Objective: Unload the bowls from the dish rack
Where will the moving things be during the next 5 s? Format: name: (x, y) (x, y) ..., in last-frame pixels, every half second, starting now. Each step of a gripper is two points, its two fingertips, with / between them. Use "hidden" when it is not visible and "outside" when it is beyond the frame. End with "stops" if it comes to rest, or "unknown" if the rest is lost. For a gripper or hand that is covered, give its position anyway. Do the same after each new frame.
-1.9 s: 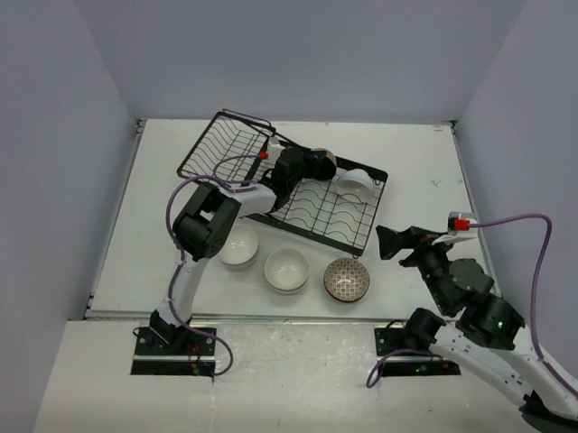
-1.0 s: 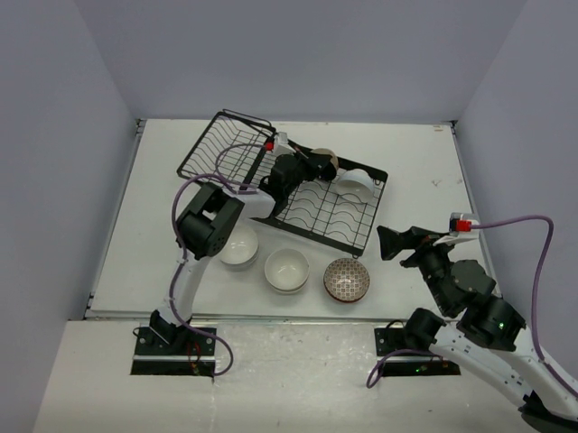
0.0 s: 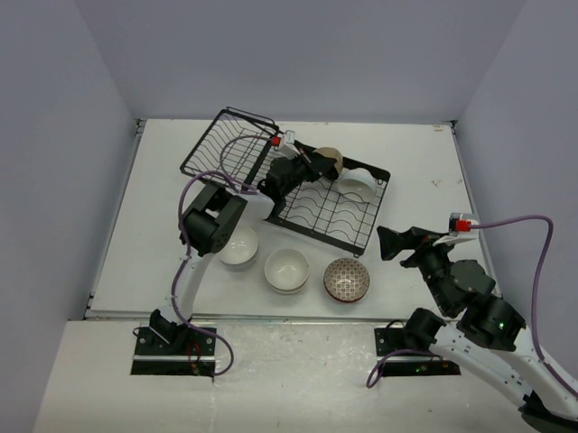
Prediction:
tan bowl with black interior: (328, 162) (330, 152) (322, 144) (302, 168) (274, 226) (285, 250) (285, 261) (286, 266) stops
robot's left gripper: (335, 160)/(336, 160) (339, 150)/(339, 150) (330, 141)/(330, 141) (310, 169)/(310, 169) (280, 231)/(280, 231) (299, 256)/(299, 256) (301, 269)/(301, 270) (305, 276)/(305, 277) (302, 278)/(302, 278) (293, 263)/(311, 281) (227, 194)/(264, 192)
robot's right gripper: (380, 226)/(411, 226) (380, 226)/(411, 226) (380, 226)/(411, 226) (380, 226)/(411, 226) (380, 226)/(411, 226) (379, 226)/(410, 226) (378, 226)/(409, 226) (377, 226)/(408, 226) (376, 227)/(407, 226) (374, 227)/(405, 226) (356, 199)/(383, 209)

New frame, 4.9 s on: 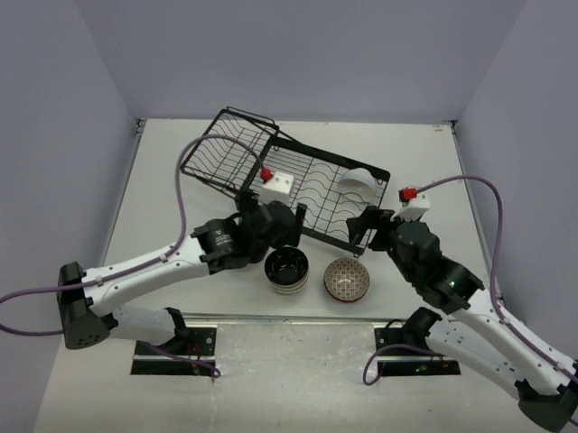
white bowl: (357, 185) (357, 185) (357, 185) (357, 185) (357, 184) (358, 183) (358, 181) (349, 181) (335, 180) (311, 184) (272, 196)
robot's left gripper: (261, 214)/(296, 224) (169, 203)/(205, 190) (173, 221)/(209, 215) (186, 217)/(221, 215) (189, 215)/(223, 215) (190, 216)/(224, 216) (190, 215)/(224, 215) (189, 215)/(224, 215) (183, 215)/(218, 213) (157, 217)/(192, 206) (149, 220)/(184, 206)
robot's right gripper: (350, 219)/(381, 221) (360, 186)/(369, 212) (362, 175)/(356, 199) (360, 165)/(356, 181) (356, 167)/(355, 171) (354, 169)/(354, 172) (345, 173)/(346, 174) (336, 175)/(337, 175) (328, 174)/(328, 174) (309, 183)/(310, 183) (268, 201)/(269, 200)

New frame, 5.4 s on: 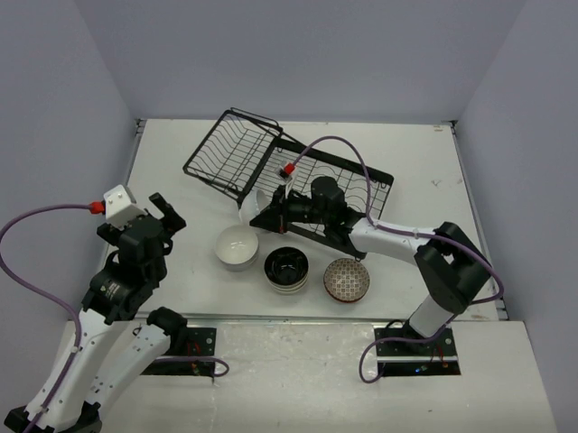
white bowl: (255, 209) (240, 219) (237, 232) (236, 239) stops
robot's left gripper: (136, 225)/(169, 206) (133, 227)/(166, 206) (124, 234)/(154, 209) (118, 238)/(147, 211) (118, 239)/(146, 211) (117, 239)/(145, 212) (116, 239)/(145, 212) (116, 239)/(145, 212) (120, 231)/(149, 205) (136, 223)/(170, 205) (113, 211)/(153, 196)
robot's right gripper: (250, 222)/(251, 221) (235, 236)/(236, 235) (225, 244)/(226, 243) (225, 254)/(226, 253) (226, 255)/(227, 254) (230, 258)/(231, 257) (229, 260)/(231, 257) (229, 261)/(231, 255) (224, 253)/(239, 223) (344, 196)/(381, 185) (431, 224)/(470, 233)

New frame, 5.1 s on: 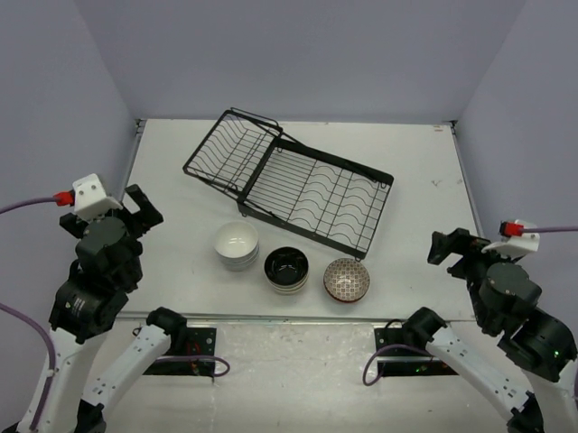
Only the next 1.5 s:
robot's left gripper: (103, 213)/(144, 195) (103, 224)/(143, 206) (114, 222)/(153, 206) (117, 222)/(156, 207)

